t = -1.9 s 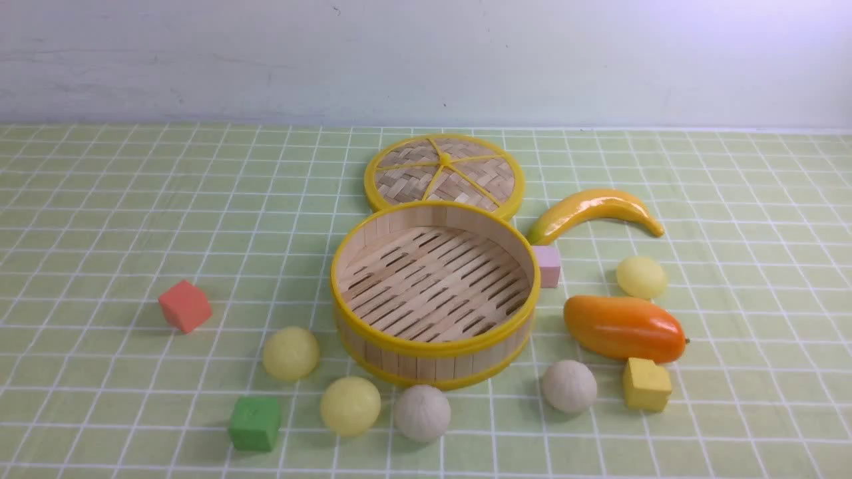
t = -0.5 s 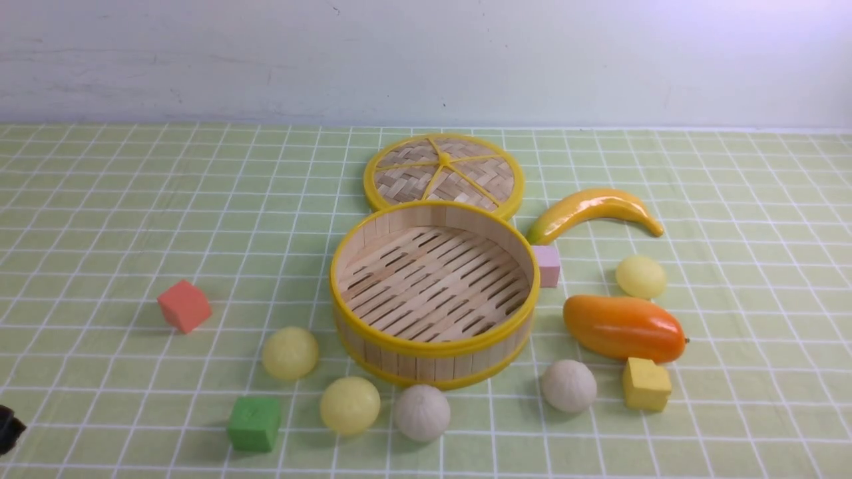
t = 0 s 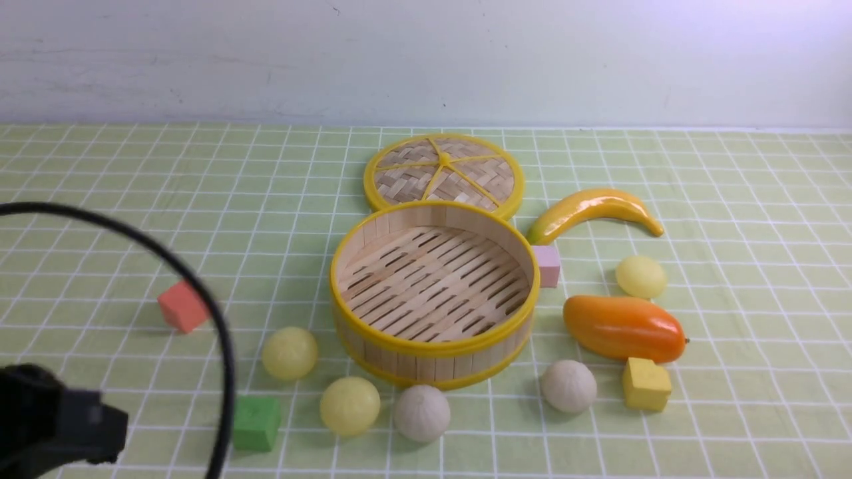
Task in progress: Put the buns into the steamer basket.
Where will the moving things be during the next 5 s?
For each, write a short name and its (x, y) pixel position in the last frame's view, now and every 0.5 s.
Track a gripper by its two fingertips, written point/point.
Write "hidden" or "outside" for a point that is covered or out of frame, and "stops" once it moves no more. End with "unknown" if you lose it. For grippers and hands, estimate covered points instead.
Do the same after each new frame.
yellow bun: (290, 354) (290, 354) (290, 354) (292, 352) (294, 341) (313, 296) (383, 281) stops
yellow bun: (350, 406) (350, 406) (350, 406) (350, 406) (350, 406) (350, 406) (350, 406) (350, 406) (350, 406) (350, 406) (362, 382)
robot's left gripper: (104, 432)/(104, 432) (277, 373)/(277, 373) (274, 320)/(296, 329) (286, 336)/(313, 349) (302, 341)/(308, 344) (334, 253)/(334, 253) (388, 266)/(401, 271) (341, 251)/(346, 252) (346, 385)/(357, 391) (354, 390)/(372, 401) (362, 385)/(362, 385)

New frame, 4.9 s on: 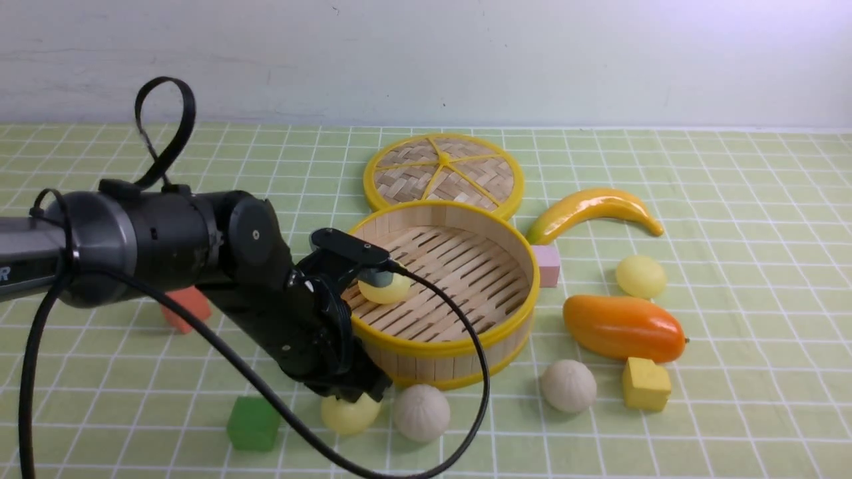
yellow bun: (350, 406) (411, 287) (427, 315) hidden (429, 318) stops
white bun: (422, 412) (422, 412) (422, 412) (422, 412) (422, 412) (421, 414) (439, 357) (461, 287) (473, 292) stops
robot's left gripper: (364, 392)/(364, 392) (417, 269)/(417, 269) (426, 292)/(447, 302) (402, 281)/(402, 281) (413, 404)/(429, 412) (421, 386)/(455, 400) (427, 403)/(429, 404) (479, 251)/(480, 251) (485, 285)/(493, 289) (468, 194)/(497, 203) (354, 246)/(354, 246)

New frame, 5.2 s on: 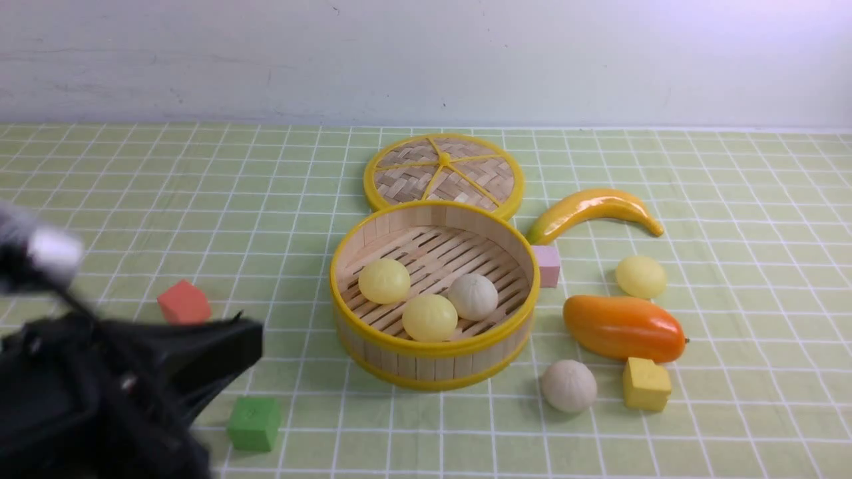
white bun: (568, 386) (568, 386) (568, 386) (570, 388) (571, 390) (556, 365) (471, 234) (435, 251) (429, 247) stops
robot's left gripper: (260, 327)/(260, 327) (186, 434)/(186, 434) stops
robot's right gripper: outside outside (745, 392)/(747, 392) (581, 388)/(604, 377) (549, 370)/(577, 359) (572, 376)/(574, 375) (473, 218)/(476, 218) (427, 242)/(442, 238) (564, 216)/(600, 208) (640, 241)/(666, 240) (629, 265)/(656, 266)

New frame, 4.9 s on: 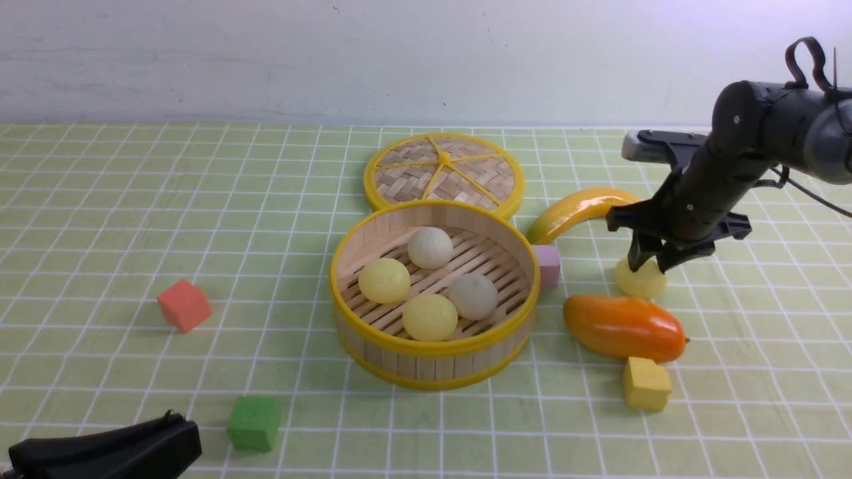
yellow bun: (640, 277) (640, 275) (583, 266) (525, 256) (479, 249) stops
robot's left gripper: (183, 432)/(190, 437) (182, 432)/(190, 437) (181, 431)/(191, 438) (181, 431)/(192, 438) (180, 430)/(193, 439) (179, 430)/(193, 439) (179, 429)/(194, 440) (178, 435)/(195, 447) (178, 439)/(196, 452) (177, 439)/(196, 453) (33, 378)/(55, 381)
robot's right gripper: (631, 265)/(658, 266) (645, 264)/(648, 264) (536, 195)/(539, 195) (481, 231)/(487, 231) (496, 216)/(533, 213) (735, 234)/(737, 234) outside outside outside stops

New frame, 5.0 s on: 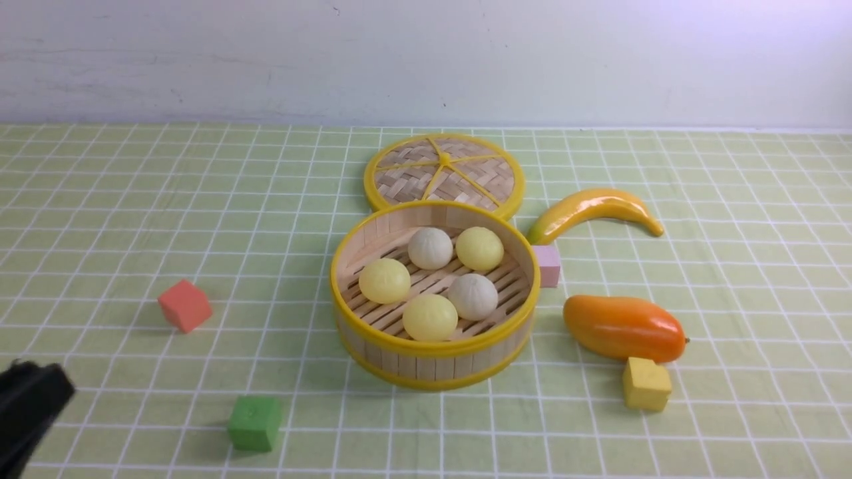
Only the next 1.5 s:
robot's left gripper: (33, 378)/(55, 381) outside stops

